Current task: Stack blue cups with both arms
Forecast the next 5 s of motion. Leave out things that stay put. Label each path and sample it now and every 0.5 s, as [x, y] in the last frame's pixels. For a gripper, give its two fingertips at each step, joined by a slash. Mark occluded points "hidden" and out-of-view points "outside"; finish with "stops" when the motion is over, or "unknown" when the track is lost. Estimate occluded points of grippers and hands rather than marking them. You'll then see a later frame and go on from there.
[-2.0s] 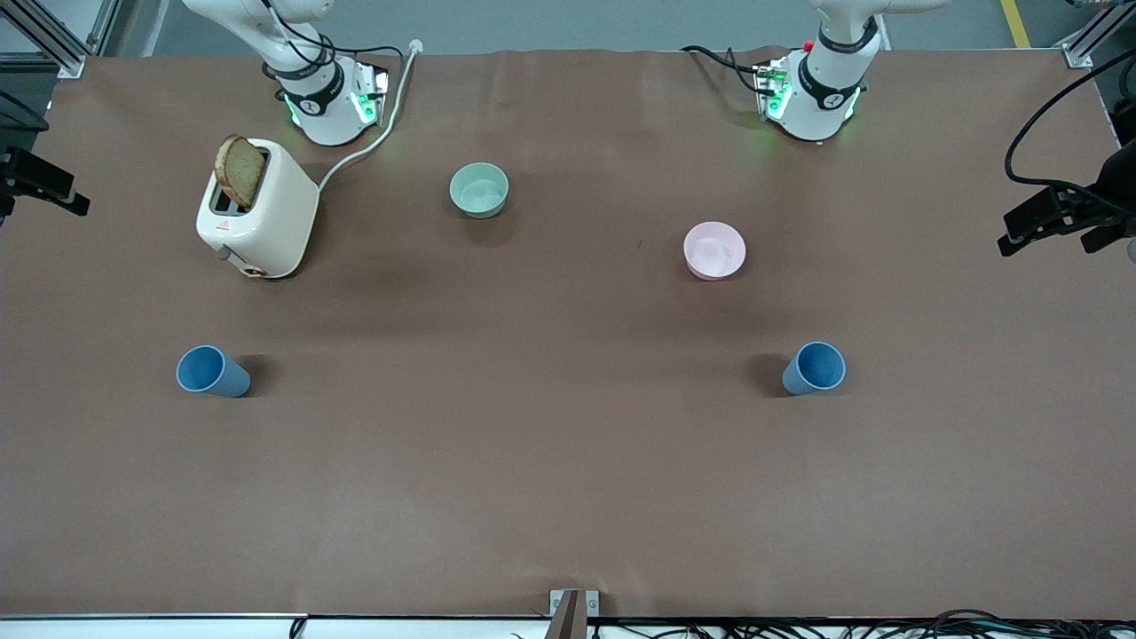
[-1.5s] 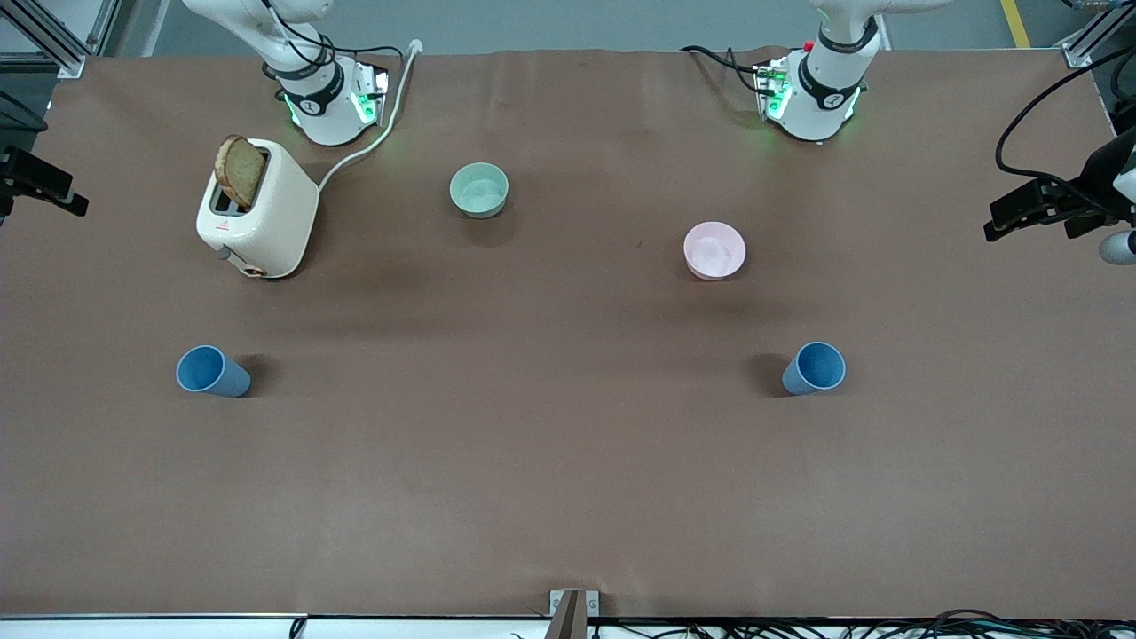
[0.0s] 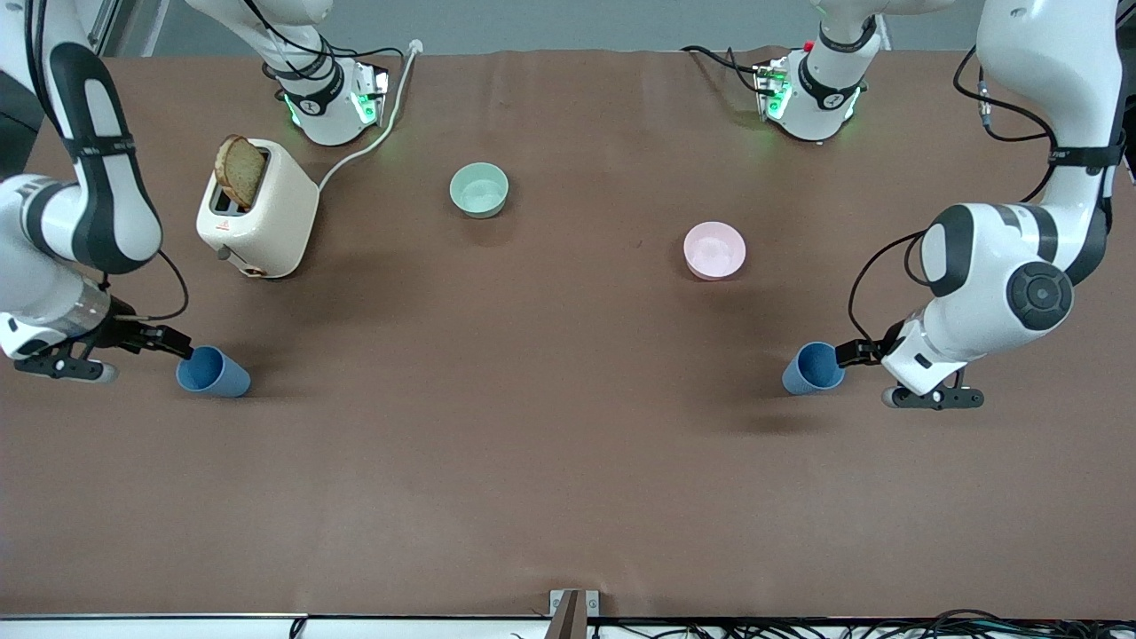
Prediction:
blue cup: [213, 371] [213, 371] [211, 371] [168, 348] [110, 282] [83, 237] [86, 224] [92, 221] [133, 236] [253, 285] [405, 323]
blue cup: [813, 369] [813, 369] [813, 369] [821, 380] [696, 365] hidden hidden [568, 328] stops
robot's left gripper: [842, 364]/[893, 365] [824, 372]/[871, 373] [825, 373]/[845, 373] [843, 384]/[846, 384] [743, 375]/[746, 376] [603, 353]/[606, 355] [584, 337]/[587, 340] [573, 325]/[599, 344] [720, 372]/[780, 394] [895, 406]/[964, 412] [1039, 360]/[1117, 353]
robot's right gripper: [140, 349]/[187, 355] [175, 365]/[206, 368] [191, 371]/[194, 371] [143, 349]/[146, 350] [72, 288]/[76, 289] [53, 231]/[57, 231] [55, 222]/[58, 222] [58, 219]/[61, 219] [96, 230]/[99, 230] [220, 280]/[223, 281] [387, 322]/[390, 322]

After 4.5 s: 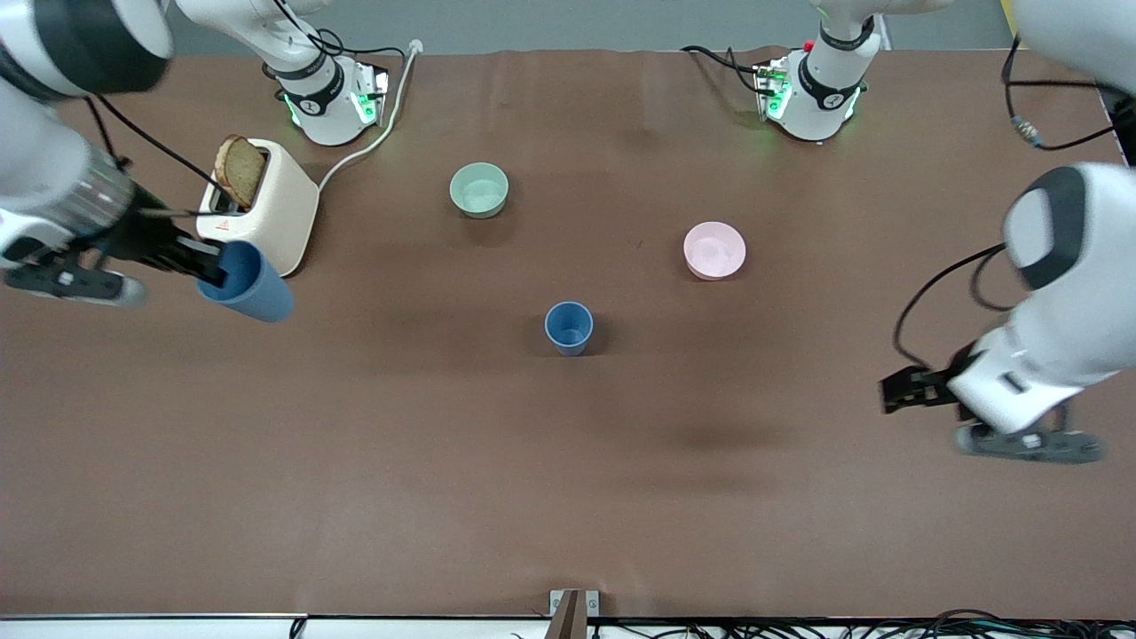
blue cup: [245, 282] [397, 324] [525, 312] [554, 311] [566, 306] [568, 323] stops
robot's left gripper: [886, 408]/[954, 415] [1038, 363]/[1116, 356] [1030, 319]/[1109, 311] [1015, 298]/[1089, 291] [1015, 296]/[1089, 289] [987, 293]/[1059, 288] [991, 289]/[1063, 284] [990, 288]/[1063, 283] [983, 287]/[1056, 283] stops
robot's right gripper: [212, 277]/[215, 277] [379, 322]/[382, 322] [503, 310]/[506, 310] [533, 308]/[535, 309] [545, 302]/[547, 302] [533, 305]/[560, 310] [484, 317]/[532, 331] [266, 308]/[318, 326] [91, 296]/[151, 315] [9, 229]/[76, 244] [3, 197]/[73, 206]

